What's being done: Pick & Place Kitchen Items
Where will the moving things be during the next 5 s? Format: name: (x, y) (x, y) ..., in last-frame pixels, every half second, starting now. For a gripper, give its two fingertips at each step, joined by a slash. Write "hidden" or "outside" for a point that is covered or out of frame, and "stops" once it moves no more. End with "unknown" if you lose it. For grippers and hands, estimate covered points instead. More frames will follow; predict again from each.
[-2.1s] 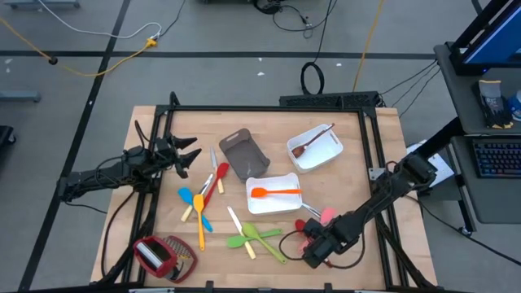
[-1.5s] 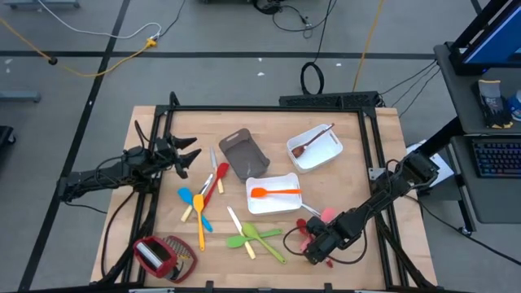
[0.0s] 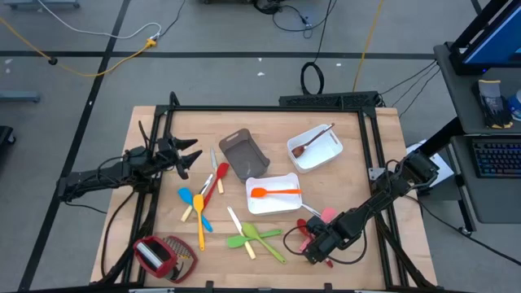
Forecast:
red silicone spatula: (314, 243) (315, 243) (319, 244) (324, 201) hidden hidden hidden hidden hidden (318, 155) (318, 155)
robot's right gripper: (314, 250)/(318, 245) (315, 249)/(319, 245) (318, 251)/(319, 251) (325, 201)/(326, 200) (338, 150)/(338, 148) (336, 126)/(336, 125) (330, 134)/(329, 133) (326, 138)/(325, 137) (322, 140)/(320, 137) (323, 131)/(320, 127) (324, 137)/(324, 134)

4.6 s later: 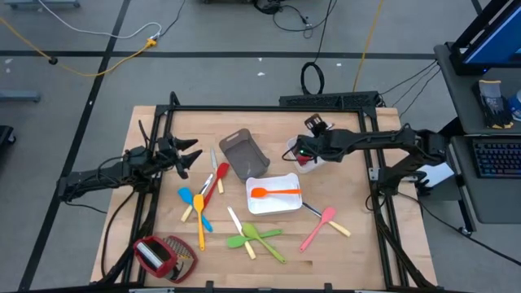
robot's left gripper: (198, 140)/(202, 150) (194, 135)/(197, 144) (193, 134)/(194, 142) (196, 136)/(197, 145) stops
robot's right gripper: (325, 128)/(322, 124) (324, 138)/(325, 135) (322, 135)/(323, 133) (306, 153)/(307, 152) (286, 198)/(286, 197) (275, 236)/(275, 235) (269, 250)/(270, 249) (271, 254)/(272, 251) (267, 251)/(270, 242) (266, 251)/(268, 243) (264, 254)/(267, 245)

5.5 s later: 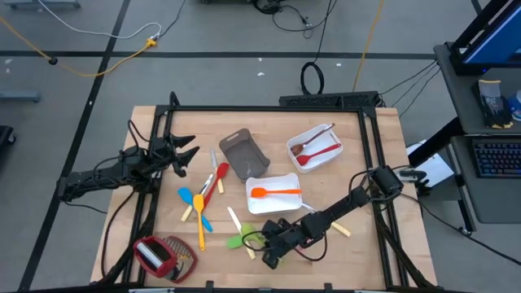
lime green spoon: (262, 244) (262, 246) (274, 213) (290, 192) (307, 170) (324, 148) (321, 148) (317, 147) stops
robot's right gripper: (265, 249)/(266, 247) (263, 251)/(264, 249) (275, 209)/(275, 208) (315, 151)/(316, 150) (327, 137)/(327, 135) (327, 137)/(326, 136) (319, 140)/(317, 138) (316, 144)/(314, 140) (315, 144)/(313, 138) (310, 162)/(310, 156) (307, 186)/(309, 179)

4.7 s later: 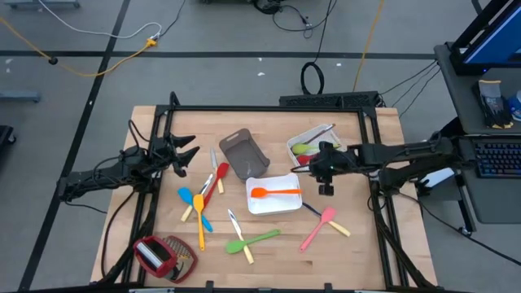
robot's right gripper: (308, 176)/(308, 169) (307, 190)/(309, 187) (319, 219)/(320, 219) (324, 229)/(327, 229) (321, 227)/(329, 228) (318, 228)/(328, 231) (315, 226)/(325, 229) (313, 231)/(323, 234) (312, 226)/(321, 228) (312, 229)/(320, 231) (315, 231)/(318, 231)

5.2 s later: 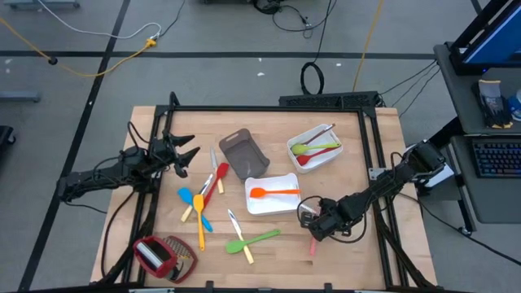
pink spatula: (316, 230) (315, 231) (314, 224) (307, 199) (304, 186) (304, 184) (300, 178) (303, 172) (302, 175) (303, 178) (304, 182)
robot's right gripper: (314, 231)/(315, 231) (313, 232)/(313, 232) (312, 225)/(312, 225) (303, 197)/(303, 197) (302, 190)/(303, 190) (303, 187)/(303, 187) (296, 180)/(296, 179) (299, 177)/(299, 177) (305, 179)/(305, 179) (305, 178)/(305, 178) (310, 186)/(310, 185)

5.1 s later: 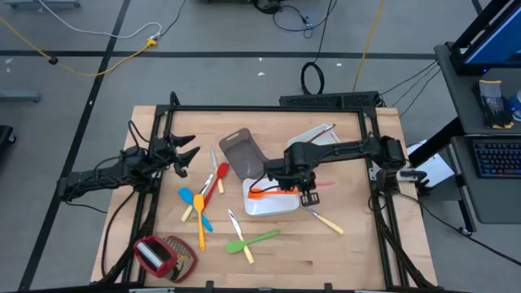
pink spatula: (304, 183) (303, 182) (301, 183) (296, 181) (290, 179) (286, 180) (282, 181) (278, 182) (274, 184) stops
robot's left gripper: (196, 136)/(200, 147) (196, 136)/(200, 147) (186, 127)/(188, 137) (198, 134)/(200, 141) (221, 148)/(224, 159) (243, 169)/(244, 182) (255, 173)/(257, 186) (258, 173)/(259, 186) (258, 182)/(258, 183) stops
robot's right gripper: (310, 186)/(310, 185) (309, 183)/(309, 182) (304, 184)/(304, 183) (297, 181)/(297, 180) (296, 179)/(295, 178) (289, 180)/(289, 179) (283, 183)/(283, 183) (277, 187)/(277, 186) (275, 188)/(275, 188) (275, 189)/(275, 186) (281, 191)/(281, 183)

